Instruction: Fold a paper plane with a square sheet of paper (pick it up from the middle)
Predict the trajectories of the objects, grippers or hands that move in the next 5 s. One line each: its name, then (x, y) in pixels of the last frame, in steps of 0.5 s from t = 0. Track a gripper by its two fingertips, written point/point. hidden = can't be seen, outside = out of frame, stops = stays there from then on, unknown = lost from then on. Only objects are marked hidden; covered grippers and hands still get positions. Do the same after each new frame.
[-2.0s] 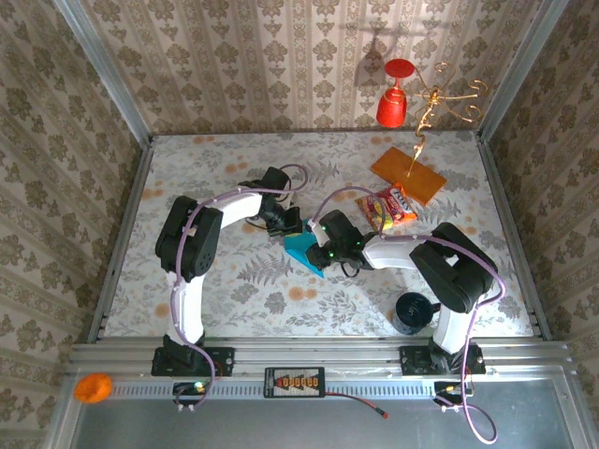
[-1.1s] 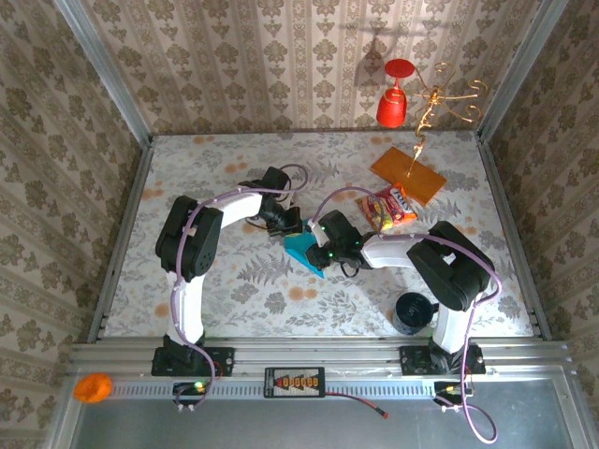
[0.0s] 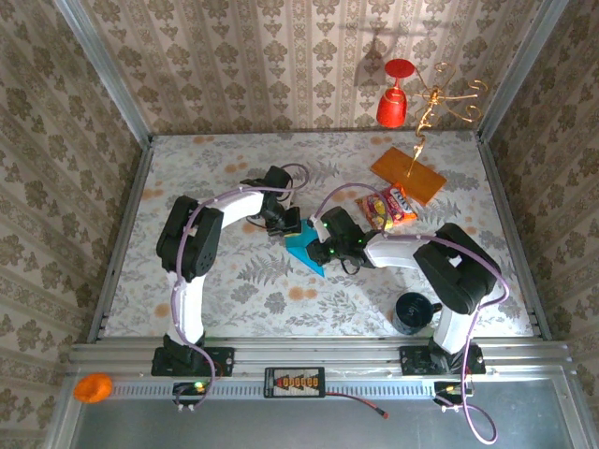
robot's left gripper: (297, 234)/(299, 233) (297, 234)/(299, 233) (298, 234)/(299, 233) (298, 234)/(299, 234) (298, 234)/(299, 233) (282, 223)/(287, 221) (295, 235)/(296, 234) (296, 241)/(297, 241) stops

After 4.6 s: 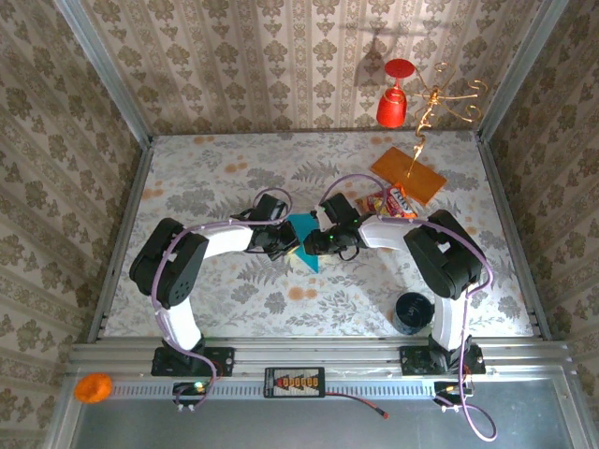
robot's left gripper: (296, 246)/(297, 245) (298, 240)/(299, 240) (293, 229)/(295, 228) (295, 230)/(295, 229) (295, 230)/(296, 230) (296, 230)/(296, 230) (295, 225)/(297, 224) (302, 244)/(303, 244) (303, 248)/(303, 248) stops
robot's right gripper: (308, 248)/(314, 247) (310, 248)/(312, 248) (310, 248)/(312, 248) (312, 246)/(313, 246) (313, 246)/(314, 246) (313, 246)/(315, 246) (315, 246)/(316, 246) (314, 245)/(315, 245) (314, 245)/(315, 245) (314, 245)/(315, 245) (314, 235)/(326, 234)

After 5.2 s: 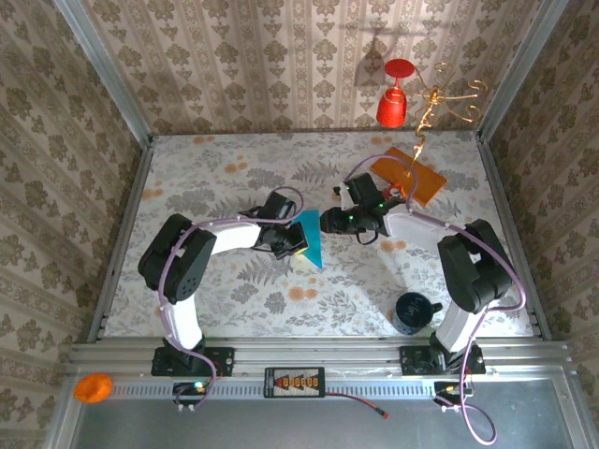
robot's right gripper: (323, 225)/(334, 225) (318, 250)/(320, 250) (314, 252)/(314, 252) (315, 255)/(315, 255) (317, 256)/(318, 256) (321, 259)/(321, 259) (323, 260)/(323, 260) (319, 258)/(319, 258) (318, 258)/(318, 258) (333, 269)/(333, 269) (320, 252)/(320, 252)

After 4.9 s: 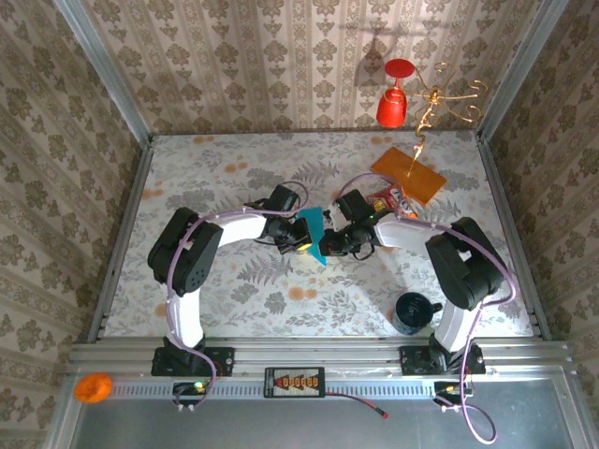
robot's left gripper: (308, 245)/(308, 245) (308, 244)/(308, 244) (312, 243)/(312, 243) (312, 244)/(312, 244) (297, 236)/(297, 236) (270, 222)/(270, 222) (271, 234)/(280, 227) (288, 237)/(296, 230) (299, 232)/(304, 228) (302, 228)/(302, 228) (289, 224)/(289, 224)
robot's right gripper: (322, 251)/(322, 251) (322, 255)/(322, 255) (322, 255)/(322, 255) (323, 255)/(323, 255) (324, 256)/(324, 256) (320, 254)/(320, 254) (315, 236)/(324, 235) (317, 239)/(323, 240) (319, 237)/(325, 238) (321, 236)/(326, 237) (323, 230)/(335, 228)

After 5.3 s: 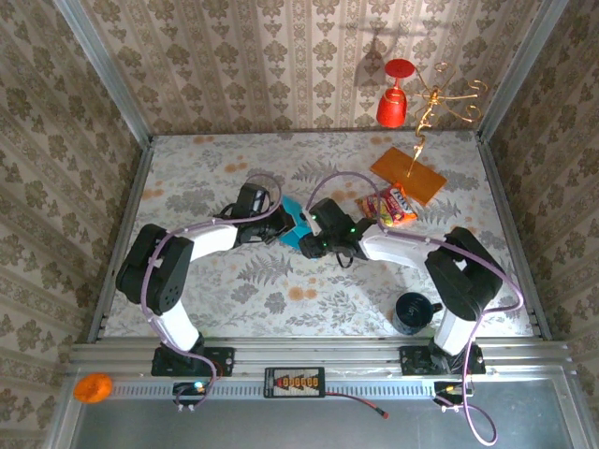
blue paper sheet: (298, 226) (297, 228) (297, 228) (297, 228) (297, 227) (296, 229) (293, 232) (291, 235) (292, 237) stops
robot's left gripper: (294, 225)/(294, 224) (293, 229)/(293, 229) (293, 229)/(293, 229) (293, 229)/(294, 229) (294, 229)/(294, 229) (294, 229)/(294, 229) (286, 232)/(292, 226) (262, 227)/(271, 217) (273, 235)/(280, 229) (279, 238)/(285, 232) (282, 237)/(287, 233)
robot's right gripper: (306, 243)/(317, 237) (306, 249)/(317, 244) (305, 249)/(314, 244) (306, 247)/(314, 242) (306, 246)/(313, 242) (307, 245)/(314, 241) (309, 243)/(311, 241) (307, 249)/(309, 248) (305, 253)/(307, 253) (302, 256)/(304, 256) (303, 258)/(305, 257)

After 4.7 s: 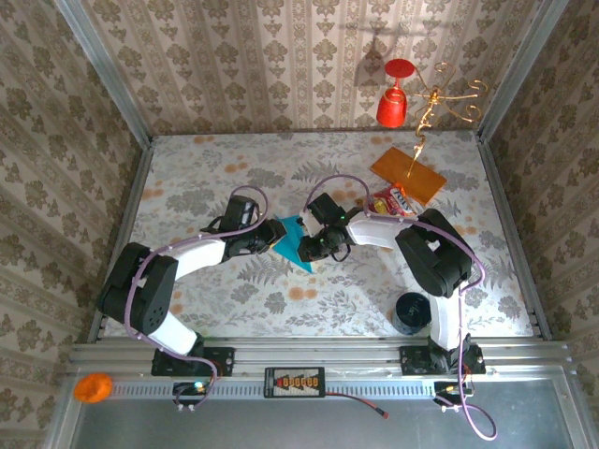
robot's left gripper: (279, 237)/(285, 232) (284, 239)/(289, 235) (293, 239)/(296, 237) (297, 237)/(299, 235) (302, 238)/(304, 237) stops
robot's right gripper: (302, 257)/(304, 256) (303, 258)/(305, 258) (305, 255)/(306, 255) (306, 258)/(308, 259) (306, 258)/(308, 259) (308, 259)/(312, 260) (311, 258)/(317, 259) (312, 260)/(317, 260) (312, 260)/(317, 260) (319, 252)/(327, 252) (312, 264)/(322, 263)

